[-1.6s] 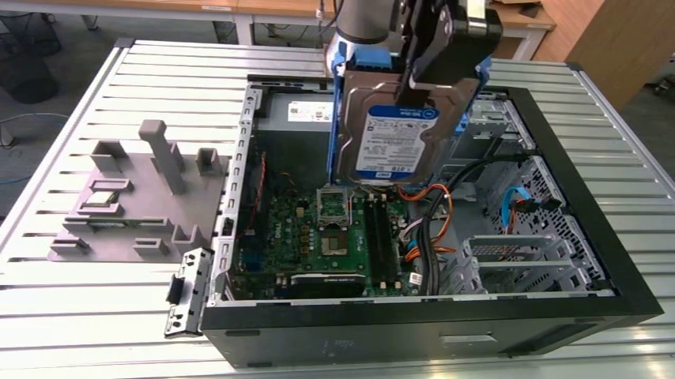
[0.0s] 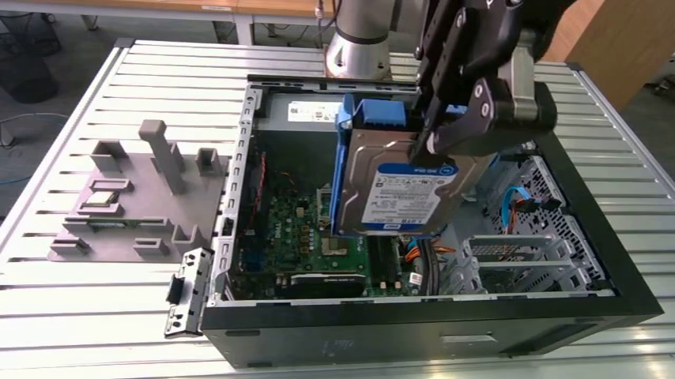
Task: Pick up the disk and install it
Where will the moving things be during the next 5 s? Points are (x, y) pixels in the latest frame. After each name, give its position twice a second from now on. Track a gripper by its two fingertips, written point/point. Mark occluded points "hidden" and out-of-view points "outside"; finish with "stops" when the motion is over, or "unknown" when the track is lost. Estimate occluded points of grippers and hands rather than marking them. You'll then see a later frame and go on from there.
hard disk in blue caddy: (411, 168) (423, 171) (435, 174) (446, 177) (461, 179) (489, 179) (517, 180) (543, 181) (567, 182) (579, 183) (586, 183)
gripper: (414, 132)/(419, 159) (417, 142)/(422, 171) (423, 143)/(428, 172) (441, 144)/(447, 172) (468, 144)/(476, 172) (498, 144)/(507, 172) (526, 144)/(537, 172) (555, 144)/(567, 172) (582, 144)/(596, 172) (604, 144)/(618, 171) (608, 146)/(623, 173)

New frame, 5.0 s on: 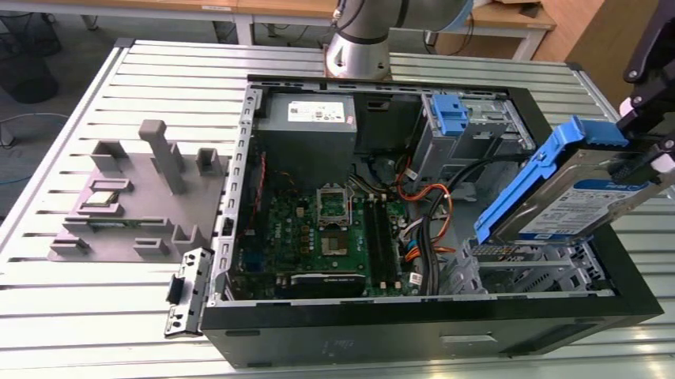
hard disk in blue caddy: (586, 183) (584, 188) (582, 192) (580, 197) (577, 201) (577, 203) (576, 205) (574, 205) (572, 206) (569, 208) (565, 212)
gripper: (608, 146)/(623, 173) (604, 152)/(619, 179) (610, 157)/(624, 183) (604, 162)/(619, 189) (601, 166)/(615, 192) (598, 170)/(612, 196) (598, 171)/(612, 197) (596, 171)/(610, 197) (595, 171)/(609, 196) (593, 173)/(606, 198) (588, 177)/(601, 202)

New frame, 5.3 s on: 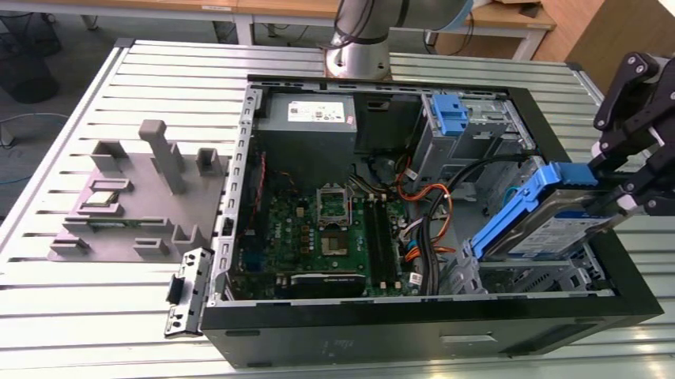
hard disk in blue caddy: (562, 215) (557, 220) (552, 225) (546, 230) (541, 233) (537, 237) (535, 239) (519, 254) (503, 270) stops
gripper: (584, 181)/(597, 206) (578, 187)/(591, 212) (573, 193)/(584, 218) (567, 199)/(578, 224) (561, 205)/(572, 229) (556, 210)/(567, 234) (556, 211)/(566, 235) (555, 208)/(568, 238) (554, 205)/(569, 241) (549, 208)/(564, 244) (541, 210)/(555, 245)

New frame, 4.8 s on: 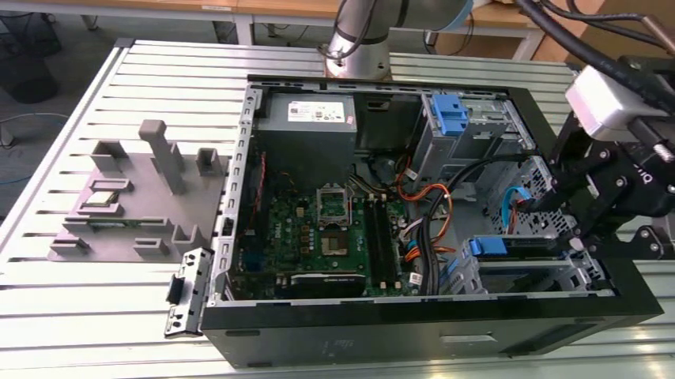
gripper: (544, 210)/(559, 245) (535, 208)/(549, 242) (529, 208)/(543, 241) (525, 210)/(538, 243) (525, 211)/(538, 243) (525, 211)/(538, 243) (525, 211)/(538, 243) (524, 210)/(537, 243) (523, 206)/(535, 238) (527, 200)/(541, 232) (526, 196)/(539, 228)

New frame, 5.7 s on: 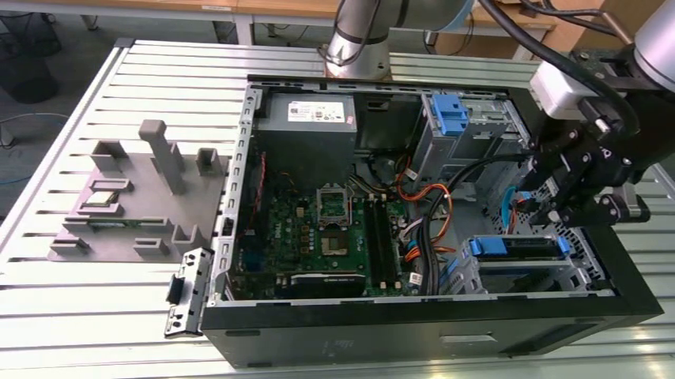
gripper: (528, 189)/(541, 220) (536, 190)/(549, 221) (533, 193)/(546, 224) (531, 194)/(544, 225) (531, 194)/(544, 225) (531, 194)/(544, 225) (531, 195)/(543, 224) (533, 203)/(539, 217) (535, 207)/(537, 212) stops

